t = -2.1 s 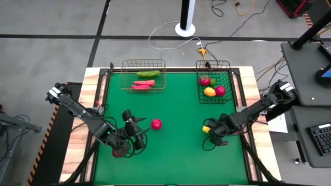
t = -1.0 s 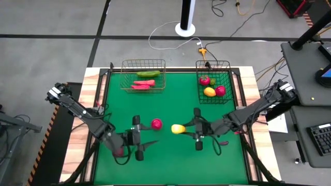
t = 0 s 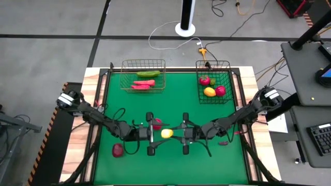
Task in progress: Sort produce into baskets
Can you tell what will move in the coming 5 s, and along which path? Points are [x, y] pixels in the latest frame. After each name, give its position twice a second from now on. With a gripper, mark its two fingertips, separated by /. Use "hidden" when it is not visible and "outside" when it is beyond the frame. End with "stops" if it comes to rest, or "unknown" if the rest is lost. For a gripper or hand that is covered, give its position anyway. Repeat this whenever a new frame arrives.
yellow corn cob: [168, 133] [162, 133] [156, 133] [152, 133] [152, 134] [152, 134] [152, 135] [146, 122] [142, 90] [141, 77] [145, 74]
robot's left gripper: [169, 126]/[170, 139] [170, 128]/[170, 137] [167, 126]/[168, 130] [152, 131]/[152, 135] [148, 130]/[149, 140] [148, 128]/[148, 138] [147, 134]/[147, 138] [141, 124]/[140, 129] [136, 86]/[137, 92] [136, 76]/[137, 80] [142, 73]/[142, 77]
robot's right gripper: [167, 135]/[167, 130] [165, 136]/[165, 130] [168, 137]/[169, 126] [167, 143]/[166, 132] [167, 143]/[166, 132] [167, 142]/[167, 132] [168, 142]/[168, 132] [172, 141]/[171, 131] [173, 140]/[173, 130] stops

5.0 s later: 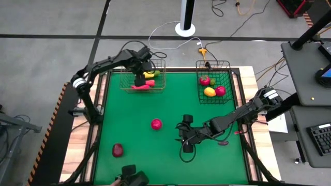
yellow corn cob: [145, 74] [144, 76] [142, 75] [142, 75] [141, 75] [140, 77] stops
robot's left gripper: [142, 73]/[142, 77] [140, 75]/[141, 79] [139, 74]/[140, 78] [139, 74]/[140, 78] [139, 73]/[140, 78] [138, 73]/[139, 79] [149, 72]/[151, 80] [149, 94]/[152, 104] [149, 112]/[152, 122] [152, 113]/[156, 123] [152, 116]/[156, 126]
robot's right gripper: [175, 139]/[175, 129] [175, 139]/[176, 129] [175, 139]/[176, 129] [175, 139]/[176, 129] [175, 139]/[176, 128] [175, 139]/[176, 128] [197, 142]/[198, 132] [222, 146]/[222, 137] [224, 149]/[225, 140] [223, 148]/[224, 142] [216, 146]/[216, 145]

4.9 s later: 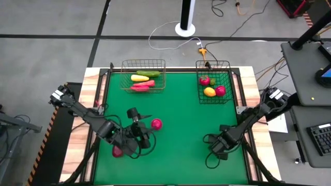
small purple eggplant: hidden [178, 131] [159, 93] [153, 77] hidden hidden hidden hidden hidden hidden hidden
robot's left gripper: [152, 116]/[156, 126] [145, 117]/[150, 127] [134, 124]/[138, 132] [125, 126]/[129, 134] [125, 126]/[130, 135] [127, 127]/[131, 135] [132, 132]/[136, 140] [144, 137]/[146, 146] [153, 125]/[156, 134] [156, 122]/[158, 131] [156, 120]/[159, 128]
robot's right gripper: [221, 146]/[221, 145] [175, 133]/[175, 132] [157, 87]/[158, 86] [147, 78]/[147, 77] [144, 79]/[145, 77] [145, 81]/[147, 76] [163, 96]/[164, 90] [179, 118]/[180, 111] [182, 125]/[183, 118] stops

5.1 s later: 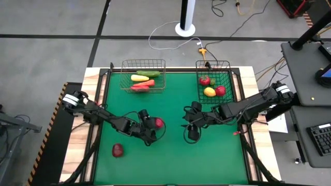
robot's left gripper: [156, 120]/[159, 127] [157, 119]/[160, 127] [156, 117]/[160, 127] [156, 117]/[160, 129] [160, 119]/[163, 131] [163, 120]/[166, 130] [162, 113]/[163, 124] [166, 115]/[164, 125] stops
robot's right gripper: [181, 125]/[182, 119] [181, 125]/[182, 119] [181, 125]/[182, 118] [181, 125]/[182, 118] [181, 125]/[182, 118] [182, 126]/[183, 119] [179, 133]/[180, 126] [175, 131]/[176, 124] [171, 129]/[175, 117] [169, 130]/[172, 117] [163, 125]/[167, 113]

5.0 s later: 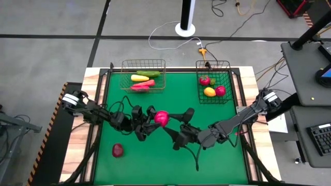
bright red round fruit: [161, 118] [162, 119] [162, 120] [162, 120] [162, 120] [165, 117] [176, 100] [188, 83] [204, 77] [213, 81] [213, 83]
robot's left gripper: [166, 115]/[162, 124] [166, 116]/[162, 125] [166, 116]/[162, 126] [166, 116]/[163, 126] [166, 116]/[163, 126] [166, 116]/[163, 126] [166, 117]/[163, 128] [162, 119]/[159, 129] [164, 120]/[162, 131] stops
robot's right gripper: [163, 125]/[167, 113] [162, 125]/[166, 112] [161, 125]/[166, 111] [161, 124]/[165, 110] [161, 124]/[165, 110] [161, 124]/[165, 111] [162, 121]/[166, 109] [179, 91]/[188, 80] [203, 79]/[213, 73] [210, 84]/[219, 79] [208, 85]/[215, 79]

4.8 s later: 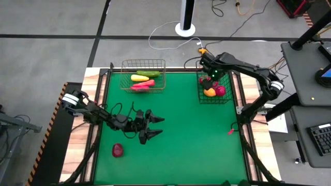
robot's left gripper: [164, 121]/[162, 131] [164, 122]/[162, 132] [164, 123]/[162, 133] [166, 135]/[164, 146] [130, 143]/[136, 155] [114, 150]/[118, 164] [113, 147]/[117, 160] [112, 148]/[117, 161] [114, 151]/[118, 164] [114, 150]/[118, 164] [114, 148]/[120, 161]
robot's right gripper: [208, 84]/[215, 78] [207, 86]/[215, 79] [207, 82]/[216, 75] [203, 84]/[211, 76] [195, 98]/[202, 87] [190, 105]/[197, 93] [189, 105]/[195, 94] [189, 105]/[195, 94] [188, 106]/[195, 95] stops

